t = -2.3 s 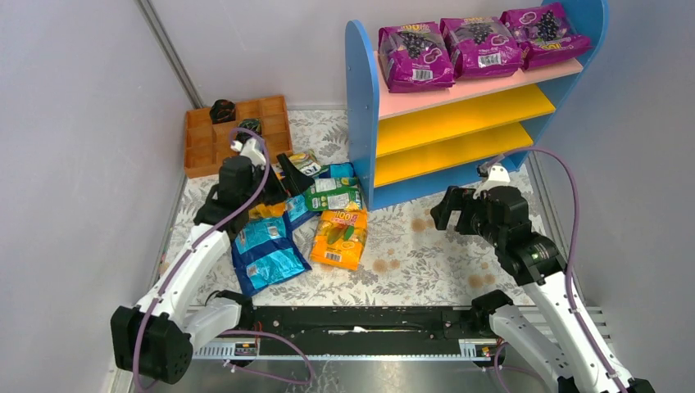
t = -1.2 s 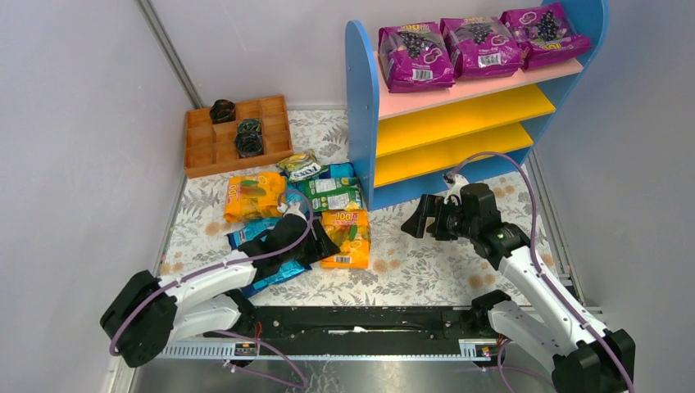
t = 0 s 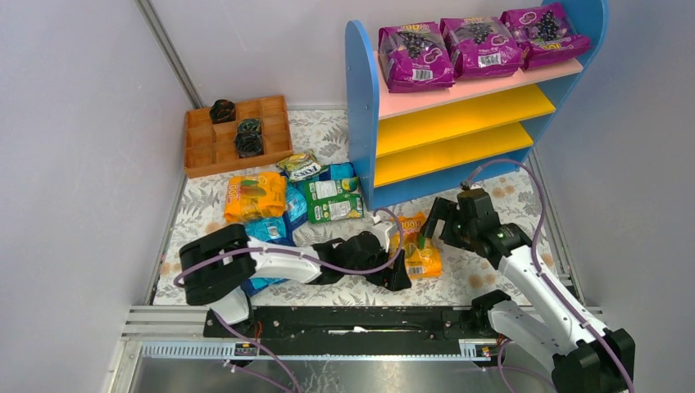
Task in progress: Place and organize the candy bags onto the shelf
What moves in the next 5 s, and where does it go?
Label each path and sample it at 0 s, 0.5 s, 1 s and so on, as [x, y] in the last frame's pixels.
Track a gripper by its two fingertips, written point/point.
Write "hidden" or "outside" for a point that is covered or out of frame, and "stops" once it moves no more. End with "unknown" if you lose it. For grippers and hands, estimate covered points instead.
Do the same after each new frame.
orange mango candy bag: [415, 248] [421, 245] [425, 239] [424, 231] [421, 224] [422, 224] [423, 224] [431, 219] [457, 198] [477, 181] [490, 172]
robot's left gripper: [391, 276]/[411, 284] [410, 275]/[416, 275] [419, 273]/[427, 272] [423, 249]/[423, 249] [427, 235]/[427, 235] [427, 236]/[427, 236] [428, 242]/[430, 240] [396, 218]/[409, 217] [320, 144]/[349, 154] [245, 154]/[282, 156] [235, 156]/[273, 154]
robot's right gripper: [421, 230]/[449, 239] [435, 236]/[464, 249] [441, 239]/[471, 256] [434, 235]/[461, 250] [432, 219]/[450, 239] [421, 223]/[430, 244] [422, 222]/[426, 233] [431, 220]/[433, 228] [464, 198]/[463, 205] [484, 177]/[482, 184] [497, 160]/[494, 168]

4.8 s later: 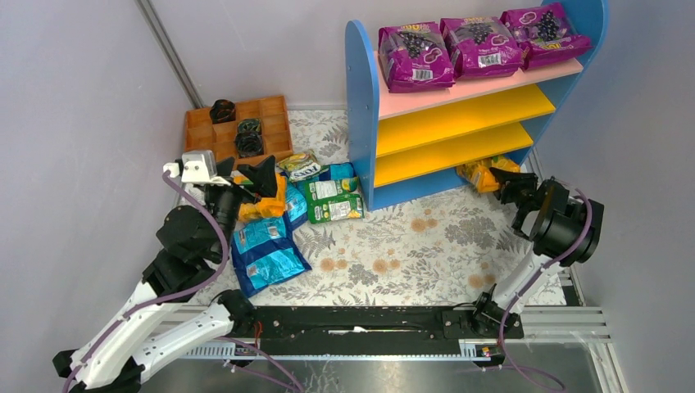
orange mango candy bag: [488, 172] [493, 172] [494, 172] [493, 169] [487, 158] stops
robot's left gripper: [236, 156]/[273, 154] [240, 155]/[278, 154] [244, 155]/[281, 155] [241, 152]/[276, 150] [212, 131]/[237, 132] [228, 126]/[253, 130] [223, 126]/[247, 130] [219, 137]/[246, 132] [249, 136]/[279, 131] [259, 137]/[288, 133] [245, 115]/[265, 123]
robot's right gripper: [492, 168]/[490, 174] [495, 162]/[493, 183] [500, 177]/[501, 197] [495, 176]/[496, 187] [491, 163]/[494, 179] [497, 168]/[501, 185] [494, 157]/[498, 173] [495, 156]/[498, 170] [479, 171]/[487, 191] [385, 218]/[404, 227] [374, 221]/[393, 229]

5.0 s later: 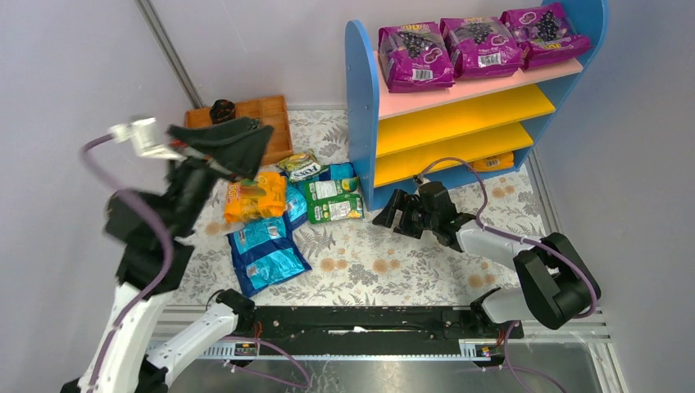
green candy bag: [333, 199] [333, 199] [333, 199] [333, 199] [333, 199] [333, 199] [337, 204] [361, 223] [391, 224] [427, 216] [431, 217]
robot's left gripper: [250, 116]/[271, 123] [234, 110]/[249, 124] [246, 108]/[262, 120] [264, 107]/[280, 117] [298, 167]/[322, 160] [293, 192]/[314, 185] [288, 187]/[310, 180] [290, 187]/[311, 180] [287, 184]/[308, 176] [285, 180]/[305, 171] [282, 165]/[304, 153]
robot's right gripper: [374, 221]/[393, 229] [373, 219]/[392, 226] [373, 217]/[393, 225] [368, 214]/[386, 223] [353, 216]/[367, 226] [348, 209]/[359, 217] [354, 211]/[354, 211] [382, 227]/[382, 227] [409, 233]/[409, 233] [443, 227]/[444, 227] [433, 218]/[459, 229]

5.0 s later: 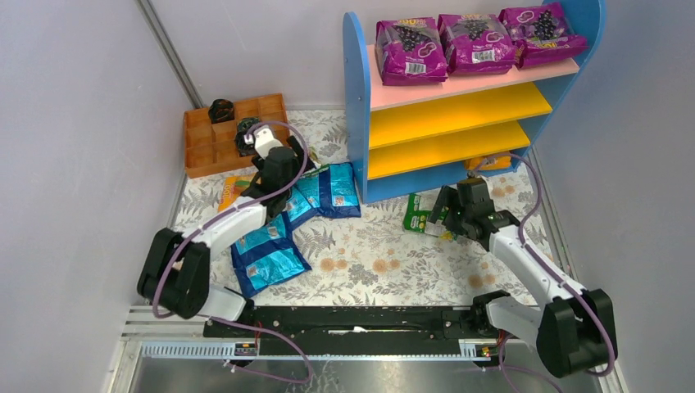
green candy bag: [431, 217] [431, 218] [428, 210] [456, 188] [479, 164] [484, 145] [499, 132] stops
robot's left gripper: [282, 165]/[304, 152] [277, 150]/[303, 138] [274, 136]/[305, 134] [273, 142]/[305, 142] [270, 141]/[302, 141] [271, 143]/[303, 143] [274, 145]/[306, 144] [272, 145]/[303, 144] [276, 159]/[305, 151] [280, 186]/[294, 166] [291, 182]/[299, 165]
robot's right gripper: [431, 217]/[458, 228] [438, 207]/[455, 225] [440, 216]/[441, 217] [475, 184]/[475, 184] [495, 164]/[495, 164] [498, 152]/[498, 152] [504, 135]/[504, 135] [501, 130]/[503, 141] [478, 170]/[491, 189] [451, 188]/[467, 203] [448, 192]/[463, 205]

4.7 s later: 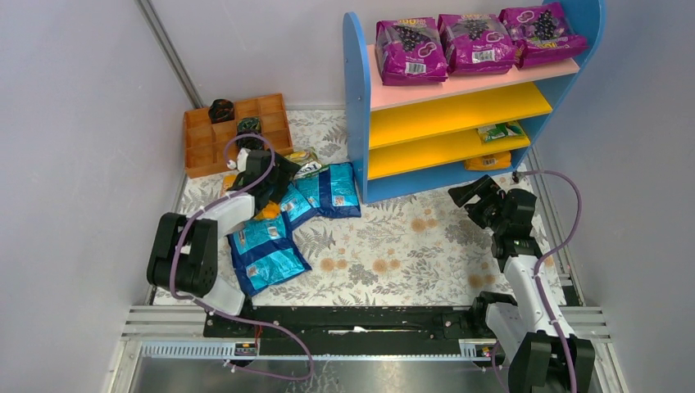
green and yellow candy bag: [300, 166] [301, 166] [304, 170] [330, 206] [361, 258] [368, 265] [372, 262] [372, 251] [398, 221] [426, 190] [447, 162]
robot's left gripper: [286, 187]/[298, 166] [297, 178]/[299, 172] [299, 160]/[299, 160] [307, 190]/[307, 190] [354, 257]/[354, 257] [356, 261]/[356, 261] [355, 253]/[355, 253] [355, 239]/[355, 240] [308, 178]/[332, 198] [272, 131]/[305, 138] [271, 143]/[305, 149]
robot's right gripper: [450, 190]/[465, 204] [441, 195]/[457, 208] [409, 206]/[427, 213] [393, 219]/[409, 221] [389, 218]/[399, 210] [377, 251]/[377, 245] [385, 259]/[378, 254] [381, 253]/[379, 252] [396, 230]/[398, 231] [444, 196]/[446, 199] [452, 159]/[452, 163]

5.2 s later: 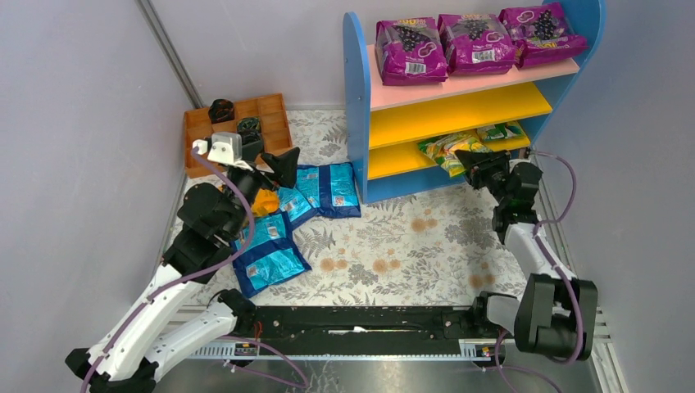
robot's left gripper: [263, 141]/[298, 146] [260, 141]/[294, 144] [259, 141]/[293, 144] [258, 140]/[292, 143] [259, 142]/[293, 145] [256, 144]/[290, 143] [267, 173]/[300, 168] [258, 197]/[282, 194] [264, 196]/[281, 198] [262, 196]/[275, 199] [255, 195]/[270, 198]
robot's right gripper: [456, 151]/[456, 155] [438, 142]/[438, 146] [450, 131]/[450, 135] [455, 126]/[456, 150] [453, 154]/[460, 166] [409, 194]/[429, 200] [410, 210]/[433, 212] [404, 220]/[425, 221] [404, 223]/[425, 222] [399, 224]/[420, 225] [397, 223]/[417, 225]

